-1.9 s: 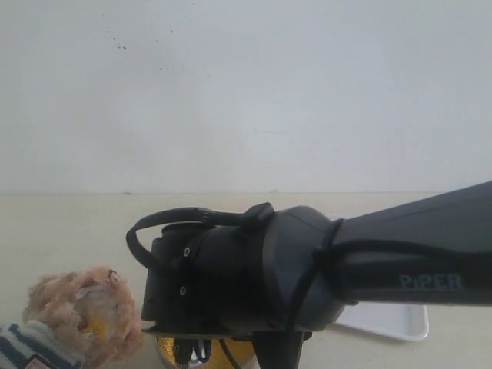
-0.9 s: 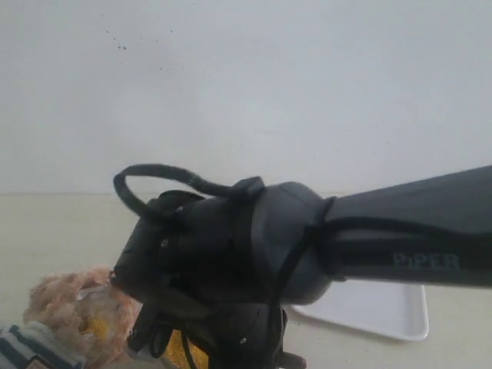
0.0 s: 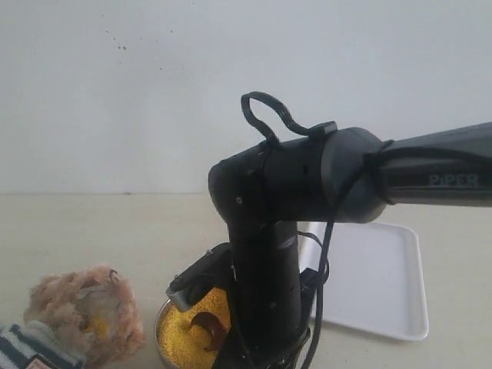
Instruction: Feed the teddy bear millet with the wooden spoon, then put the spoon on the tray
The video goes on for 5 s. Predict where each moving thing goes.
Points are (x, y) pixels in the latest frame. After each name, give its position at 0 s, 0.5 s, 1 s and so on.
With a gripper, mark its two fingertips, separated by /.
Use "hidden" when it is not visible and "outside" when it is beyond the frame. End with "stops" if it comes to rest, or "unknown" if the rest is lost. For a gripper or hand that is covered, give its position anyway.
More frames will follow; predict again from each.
wooden spoon: (244, 347) (248, 332) (224, 304) (208, 289) (131, 360) (150, 347) (164, 339) (173, 336) (184, 334) hidden hidden
teddy bear in striped sweater: (68, 334) (68, 334) (69, 336) (70, 337) (73, 338) (77, 340) (79, 341) (81, 341) (81, 341) hidden hidden
right gripper: (246, 357)/(258, 346) (246, 341)/(260, 331) (231, 320)/(244, 309) (215, 308)/(228, 298) (140, 367)/(155, 367) (157, 362)/(172, 354) (169, 355)/(183, 344) (178, 349)/(190, 336) (188, 344)/(200, 332) outside outside

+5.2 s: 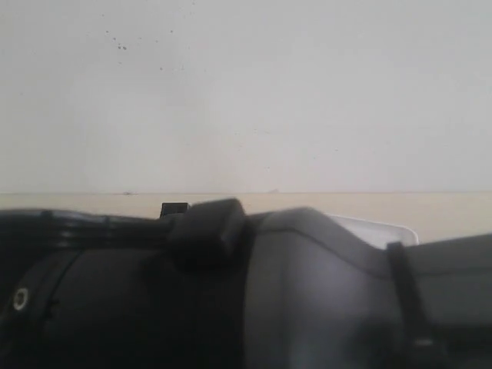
wooden spoon: hidden hidden hidden (250, 214) (333, 242) (363, 241) (369, 265) (367, 276) (362, 281) (361, 281) (364, 278)
right gripper: outside outside outside (254, 231)/(268, 221) (334, 261)/(350, 254) (360, 268)/(376, 264) (363, 288)/(379, 286) (358, 300)/(380, 300) (350, 307)/(378, 309) (350, 273)/(384, 272) (450, 296)/(483, 292)

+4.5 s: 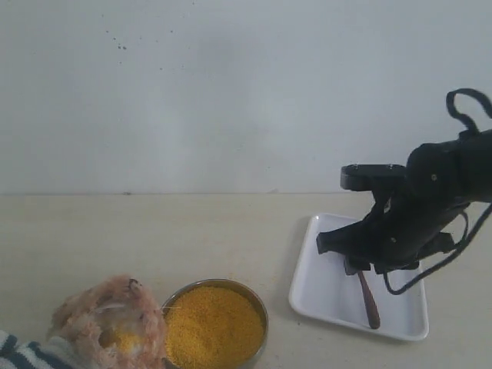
right gripper: (350, 273)/(384, 272) (450, 296)/(483, 292) outside outside outside outside outside outside outside outside outside

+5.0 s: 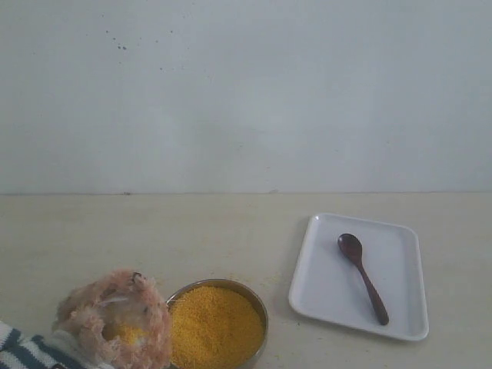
teddy bear in striped sweater: (88, 337) (80, 317) (75, 309) (73, 319) (71, 329) (72, 328) (75, 327) (80, 327) stops
left gripper: outside outside (9, 326)/(53, 367) (22, 325)/(60, 367) (35, 324)/(68, 367) (38, 323)/(71, 367) (40, 323)/(74, 367) outside outside outside outside

